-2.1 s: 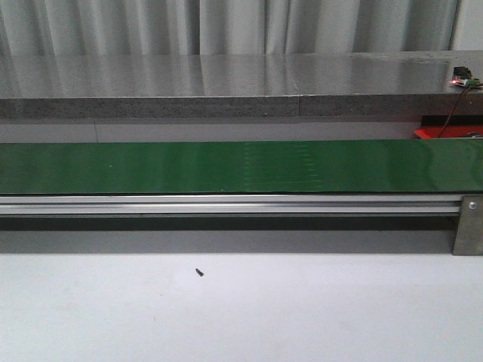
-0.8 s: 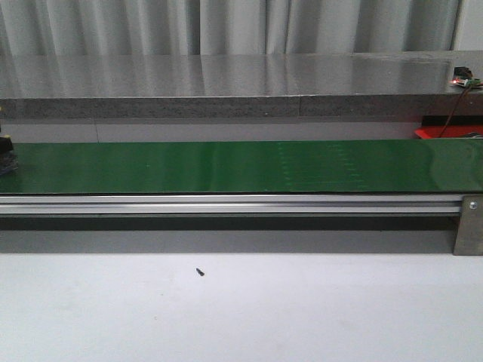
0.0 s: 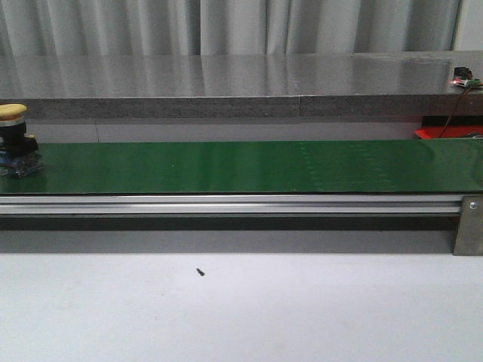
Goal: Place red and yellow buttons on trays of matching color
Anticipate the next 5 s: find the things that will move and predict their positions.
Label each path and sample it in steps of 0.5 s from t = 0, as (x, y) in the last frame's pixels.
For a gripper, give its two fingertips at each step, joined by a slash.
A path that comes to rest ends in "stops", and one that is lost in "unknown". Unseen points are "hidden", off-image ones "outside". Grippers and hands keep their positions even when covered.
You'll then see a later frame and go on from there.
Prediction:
yellow push button: (16, 142) (28, 141) (38, 141) (51, 141) (66, 141) (81, 140) (95, 140) (110, 140) (128, 140) (144, 140) (158, 140)
robot's right gripper: outside outside outside outside outside outside outside outside outside (279, 49)/(318, 58) (186, 77)/(226, 82)

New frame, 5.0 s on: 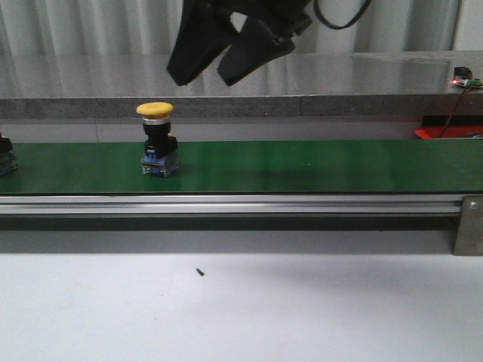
yellow push button: (158, 140) (171, 140) (183, 140) (187, 128) (249, 98) (406, 93) hidden hidden hidden hidden hidden
red push button: (1, 143) (8, 143) (14, 142) (27, 142) (37, 142) (48, 142) (62, 141) (78, 141) (94, 141) (107, 141) (123, 141)
robot's right gripper: (186, 77)/(226, 82) (167, 108)/(206, 108) (168, 122)/(204, 120) (174, 117)/(199, 116) (228, 62)/(252, 64) (398, 62)/(425, 66) outside outside outside outside outside

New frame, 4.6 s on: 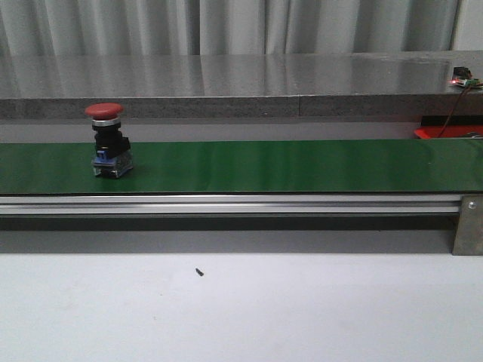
red push button: (109, 141) (126, 141) (143, 140) (158, 140) (170, 140) (181, 140) (194, 140) (208, 140) (220, 140) (227, 124) (311, 88)
robot's right gripper: outside outside outside outside (448, 76)/outside (335, 63)/(371, 63) (269, 102)/(300, 102) (225, 148)/(249, 137) (216, 159)/(242, 148) (223, 152)/(238, 145) (296, 69)/(312, 66)

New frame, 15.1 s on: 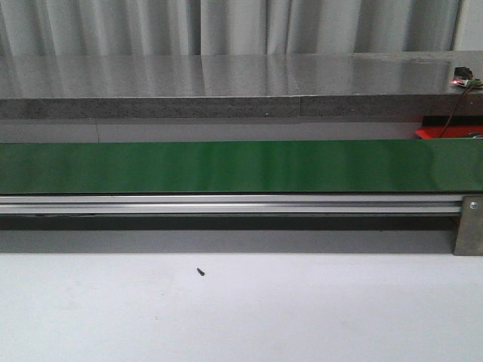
red push button: hidden hidden hidden hidden hidden hidden hidden (0, 151) (1, 141) (8, 136) (20, 135)

